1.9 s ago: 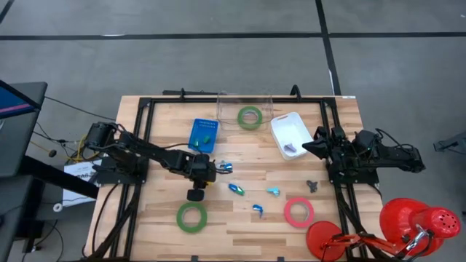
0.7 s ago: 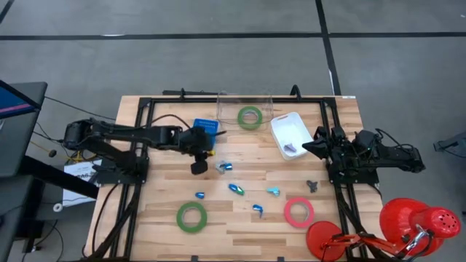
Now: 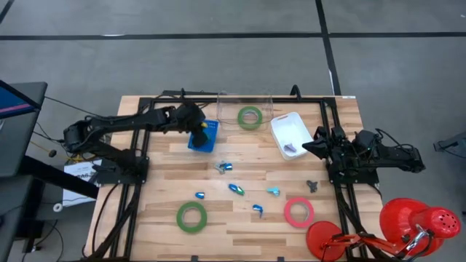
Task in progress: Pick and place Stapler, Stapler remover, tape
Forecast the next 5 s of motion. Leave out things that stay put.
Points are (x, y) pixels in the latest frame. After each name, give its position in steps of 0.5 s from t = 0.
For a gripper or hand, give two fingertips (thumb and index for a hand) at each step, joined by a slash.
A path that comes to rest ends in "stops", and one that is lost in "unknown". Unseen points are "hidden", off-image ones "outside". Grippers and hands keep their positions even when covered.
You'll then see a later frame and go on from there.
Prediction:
yellow mini stapler: (203, 124) (202, 123) hidden hidden hidden (208, 132) stops
robot's left gripper: (203, 124)/(205, 127) (202, 124)/(203, 127) (203, 127)/(205, 130) (203, 127)/(206, 130) (204, 124)/(208, 130) (206, 126)/(209, 133) (208, 137)/(210, 145) (210, 160)/(208, 169) (202, 180)/(199, 190) (195, 179)/(191, 192) (194, 180)/(191, 193)
robot's right gripper: (302, 145)/(302, 145) (302, 145)/(302, 145) (302, 145)/(302, 145) (302, 145)/(302, 145) (302, 145)/(302, 145) (302, 142)/(302, 142) (294, 146)/(294, 146) stops

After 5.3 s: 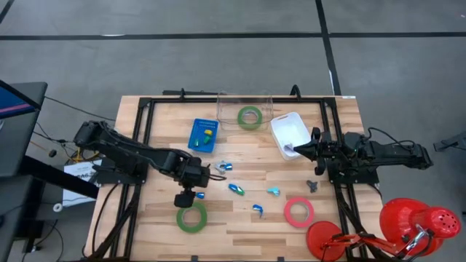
robot's left gripper: (197, 183)/(194, 196) (201, 189)/(198, 200) (199, 188)/(196, 199) (205, 189)/(202, 200) (205, 190)/(202, 200) (204, 189)/(201, 199) (202, 193)/(200, 203) stops

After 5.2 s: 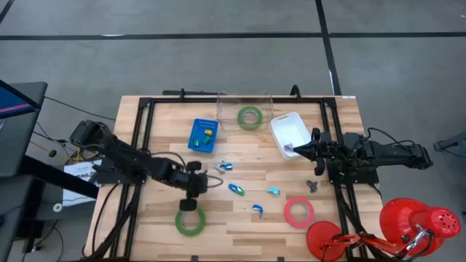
robot's left gripper: (204, 188)/(203, 192) (209, 153)/(210, 157) (202, 127)/(205, 131) (200, 124)/(205, 130) (210, 137)/(213, 146) (216, 162)/(215, 172) (221, 168)/(219, 177) stops

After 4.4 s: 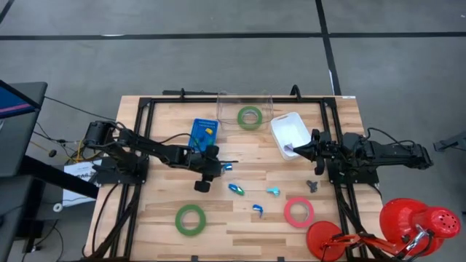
human hand: outside outside outside outside outside outside (451, 30)/(454, 40) (403, 25)/(404, 35) (323, 21)/(326, 32) (246, 24)/(252, 33) (173, 30)/(180, 37)
robot's left gripper: (222, 169)/(220, 176) (222, 169)/(220, 175) (226, 163)/(224, 173) (224, 163)/(222, 174) (220, 166)/(218, 176) (221, 169)/(220, 177) (221, 170)/(220, 175) (221, 170)/(221, 173) (221, 171)/(221, 171) (222, 169)/(222, 170) (223, 165)/(223, 165)

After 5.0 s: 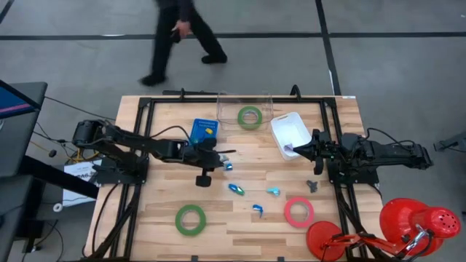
gray staple remover: (223, 159) (223, 154) (227, 139) (227, 130) (228, 127) (225, 113) (229, 107) (239, 105) (256, 109) (269, 119) (282, 123)
human hand: (173, 30)/(180, 37) (68, 55)/(75, 63) outside outside outside outside outside outside outside outside outside
robot's left gripper: (223, 165)/(223, 165) (224, 159)/(224, 159) (229, 143)/(229, 143) (228, 132)/(228, 132) (229, 131)/(229, 131) (224, 115)/(224, 115) (231, 107)/(231, 107) (236, 109)/(236, 109) (255, 110)/(255, 111) (263, 124)/(263, 124) (283, 127)/(283, 127)
robot's right gripper: (293, 149)/(293, 149) (293, 149)/(293, 149) (293, 149)/(293, 149) (293, 149)/(293, 149) (293, 149)/(293, 149) (293, 149)/(293, 149) (293, 149)/(293, 149) (293, 147)/(293, 147) (296, 143)/(296, 143) (310, 136)/(310, 136) (310, 136)/(310, 136)

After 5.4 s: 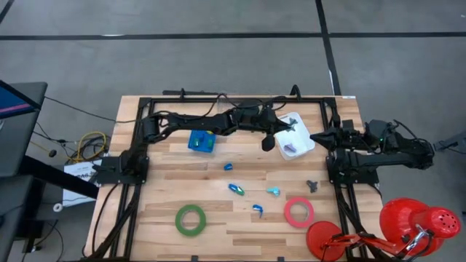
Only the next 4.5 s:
gray staple remover: (292, 124) (287, 125) (285, 133) (286, 140) stops
robot's left gripper: (290, 127)/(290, 127) (287, 125)/(287, 125) (286, 124)/(287, 127) (279, 121)/(280, 131) (264, 119)/(266, 131) (239, 141)/(239, 152) (230, 159)/(229, 169) (229, 162)/(230, 172) stops

